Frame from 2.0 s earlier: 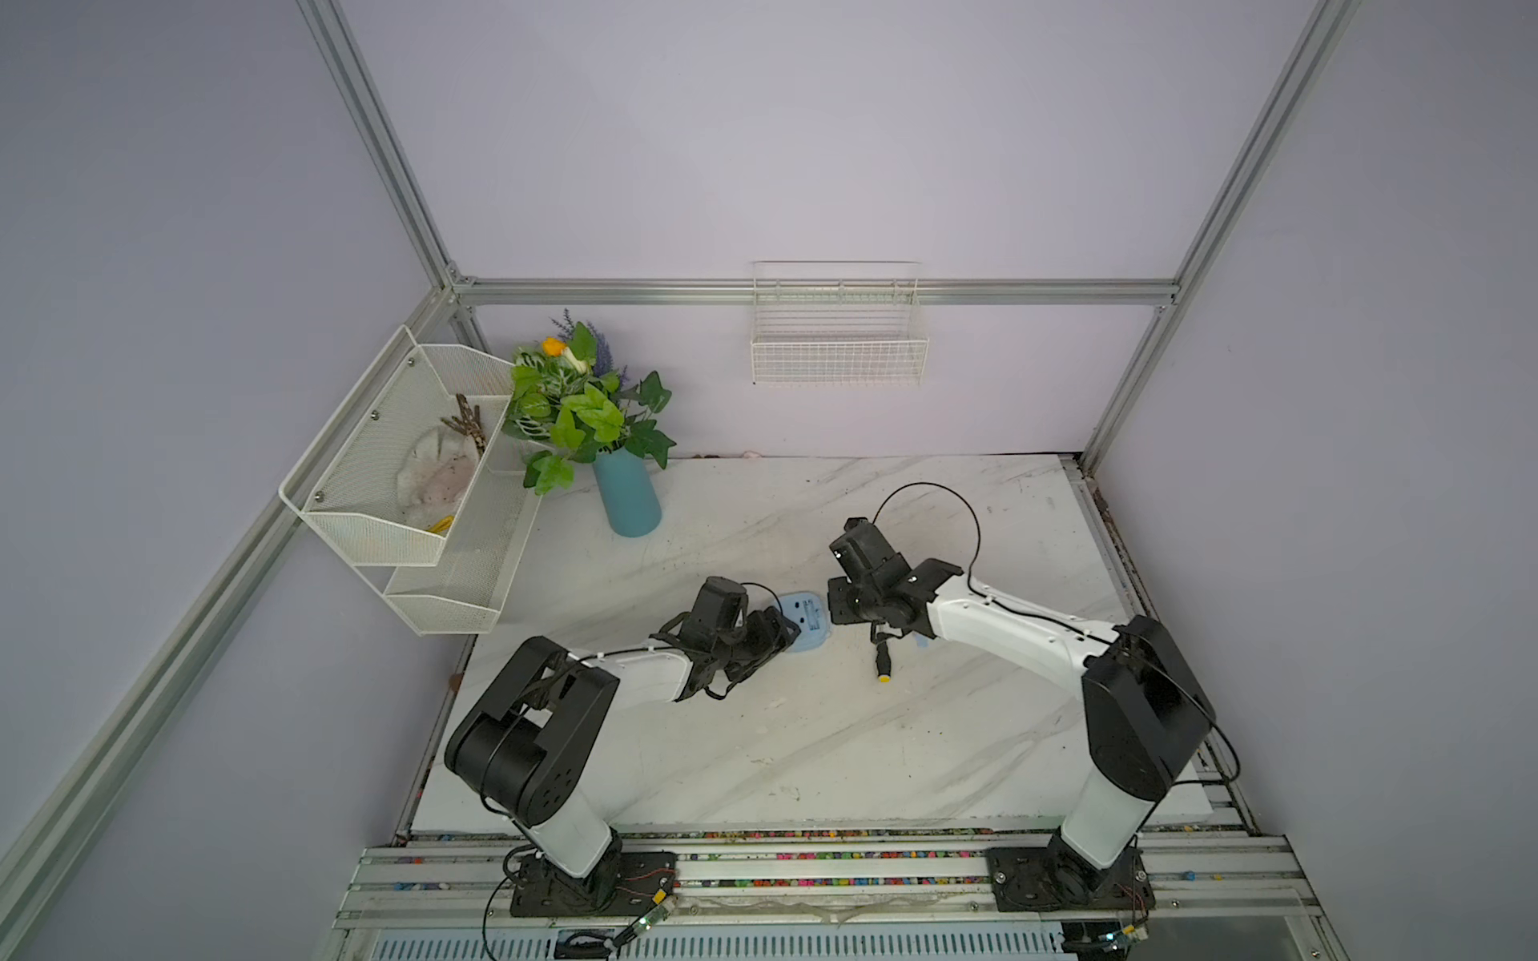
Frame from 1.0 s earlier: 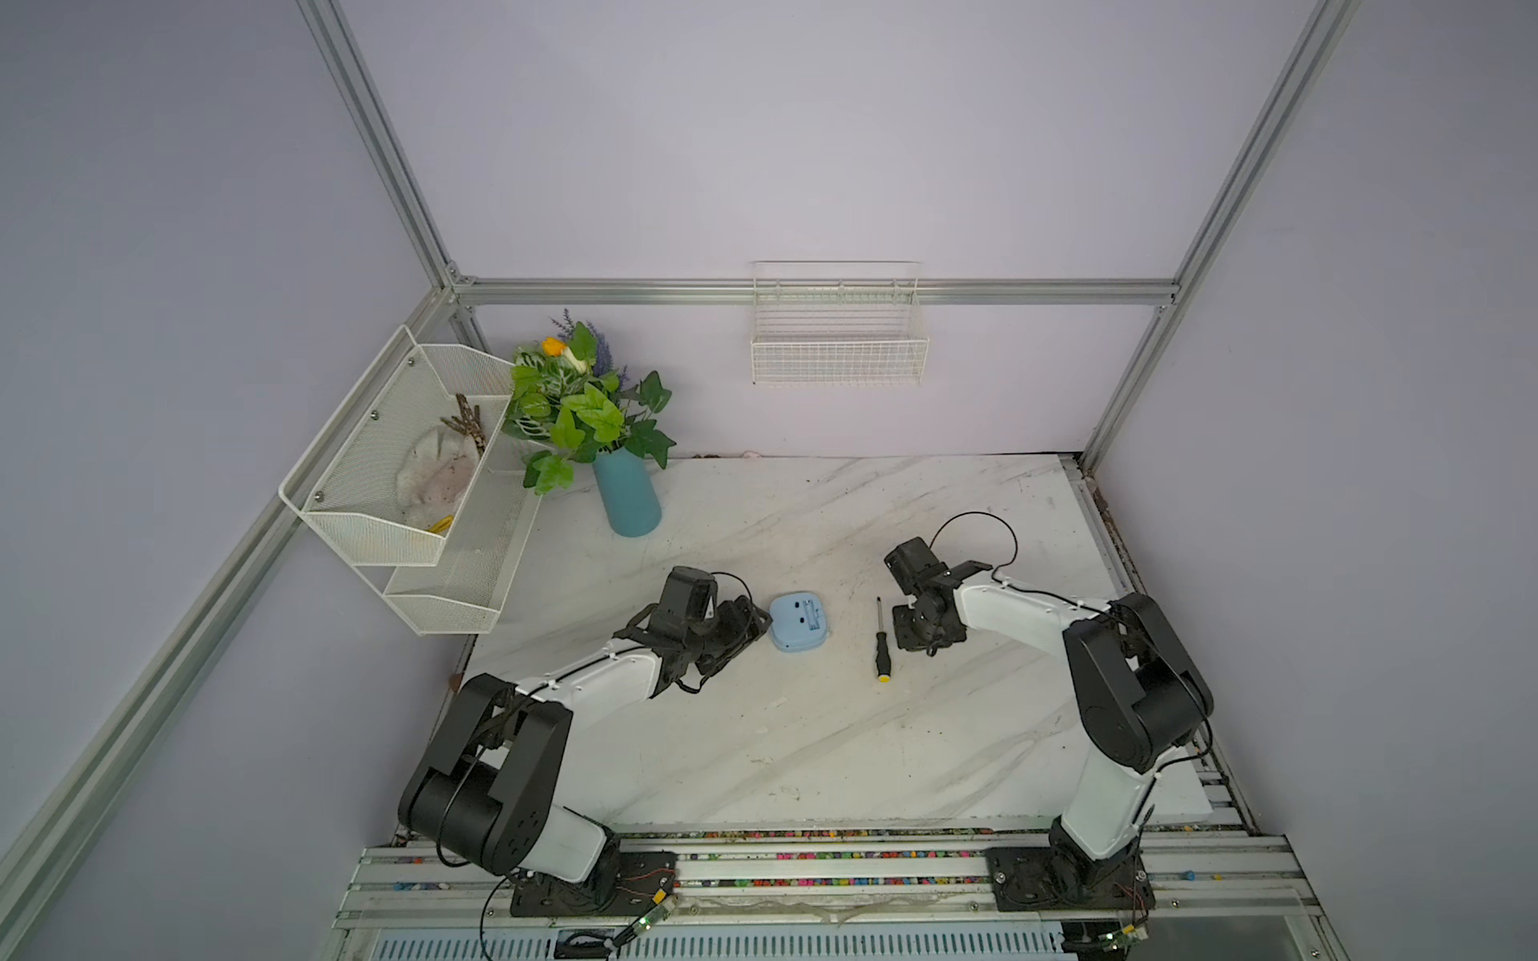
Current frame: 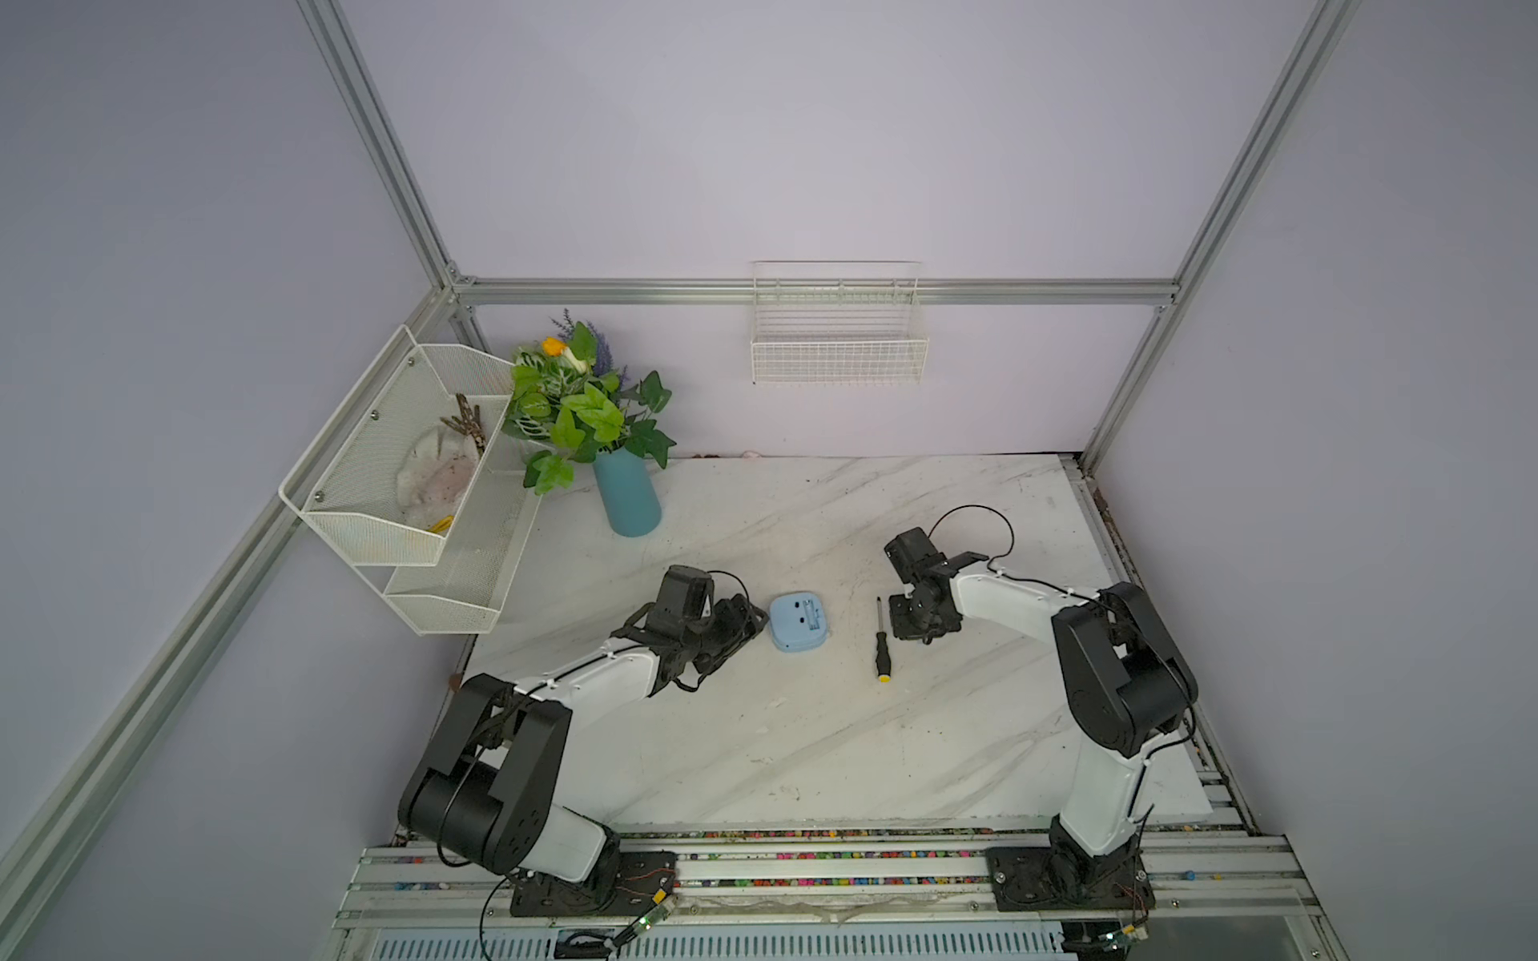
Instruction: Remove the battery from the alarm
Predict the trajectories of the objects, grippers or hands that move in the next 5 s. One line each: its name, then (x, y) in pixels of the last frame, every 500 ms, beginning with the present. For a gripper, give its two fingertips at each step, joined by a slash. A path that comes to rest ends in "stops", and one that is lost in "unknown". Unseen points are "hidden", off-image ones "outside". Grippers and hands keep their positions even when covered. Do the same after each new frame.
small light blue battery cover: hidden hidden (799, 593) (780, 589) (766, 588) (765, 586) (763, 583) (762, 581) (767, 585) (786, 596) (805, 608)
robot's left gripper: (736, 644)/(766, 617) (730, 632)/(760, 606) (739, 573)/(748, 559) (751, 560)/(750, 550) (750, 557)/(748, 548) (754, 558)/(752, 550) (756, 558)/(754, 553) (756, 558)/(755, 555) (758, 560)/(757, 558) (782, 594)/(785, 592) (801, 608)/(806, 607)
robot's right gripper: (912, 627)/(921, 626) (897, 616)/(898, 616) (801, 592)/(801, 592) (785, 587)/(784, 587) (770, 586)/(770, 587) (763, 577)/(762, 578) (761, 578)/(760, 578) (761, 577)/(760, 578) (791, 559)/(788, 563) (806, 531)/(811, 531) (822, 631)/(835, 625)

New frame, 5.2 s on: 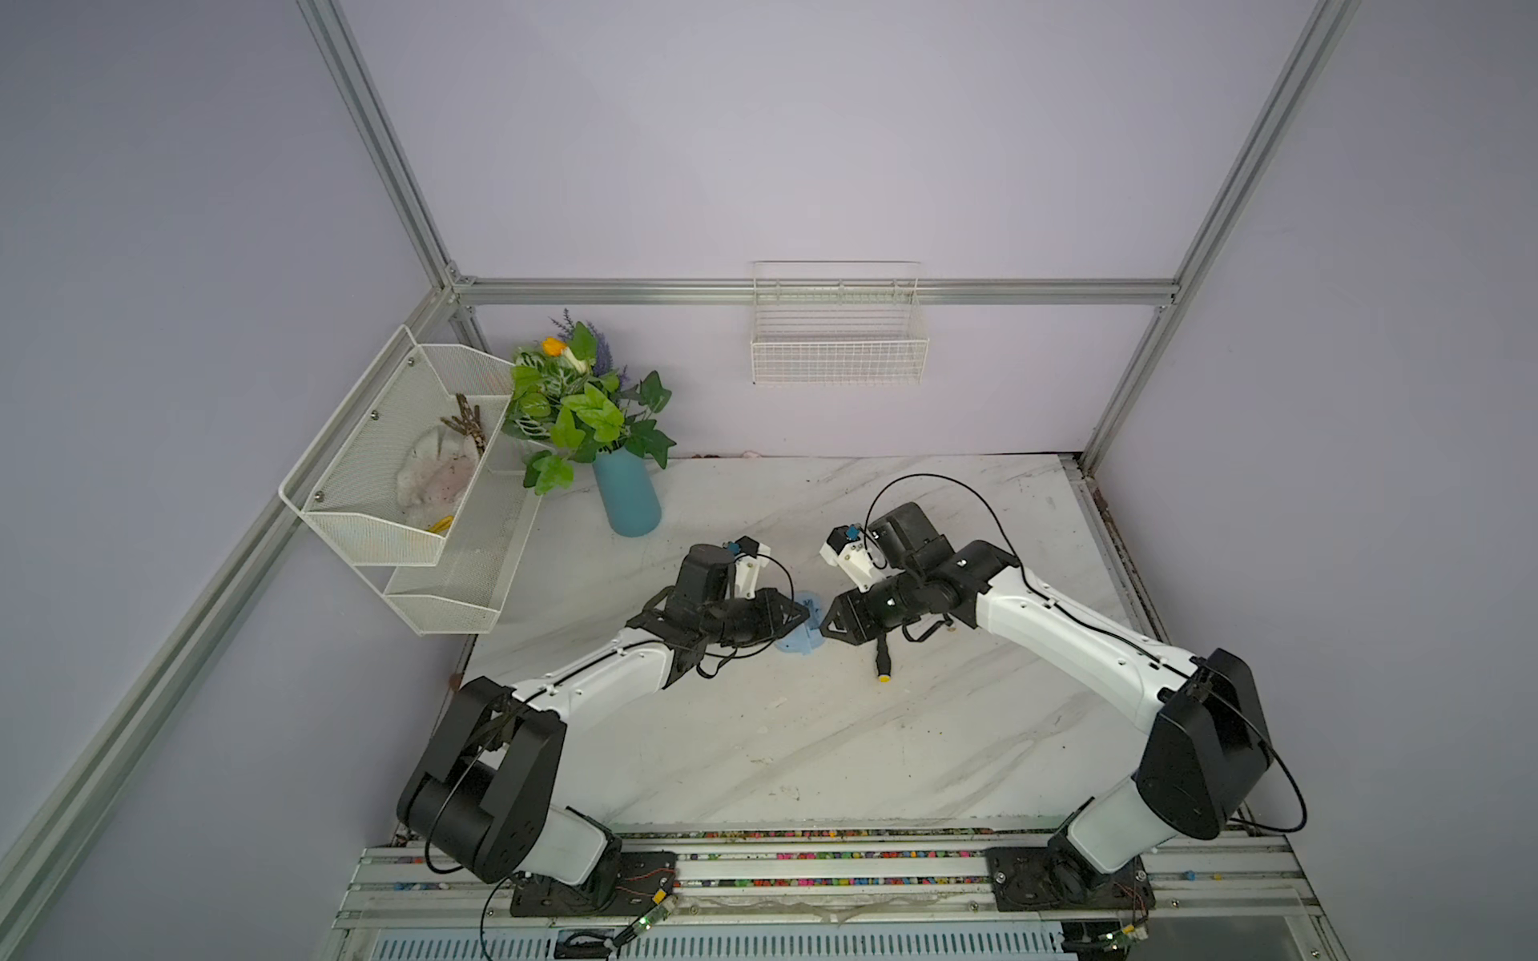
robot's left gripper: (802, 616)/(807, 614) (804, 615)/(809, 613) (805, 616)/(811, 615) (806, 618)/(812, 616) (806, 619)/(812, 617) (804, 620)/(810, 618) (793, 619)/(823, 609) (747, 619)/(781, 606) (753, 624)/(782, 612) (762, 618)/(789, 607) (766, 631)/(790, 620)
robot's right gripper: (821, 632)/(835, 626) (809, 641)/(822, 636) (807, 641)/(817, 637) (808, 640)/(815, 637) (808, 638)/(812, 636) (808, 638)/(810, 637) (807, 645)/(808, 644) (828, 616)/(830, 616) (820, 603)/(821, 603) stops

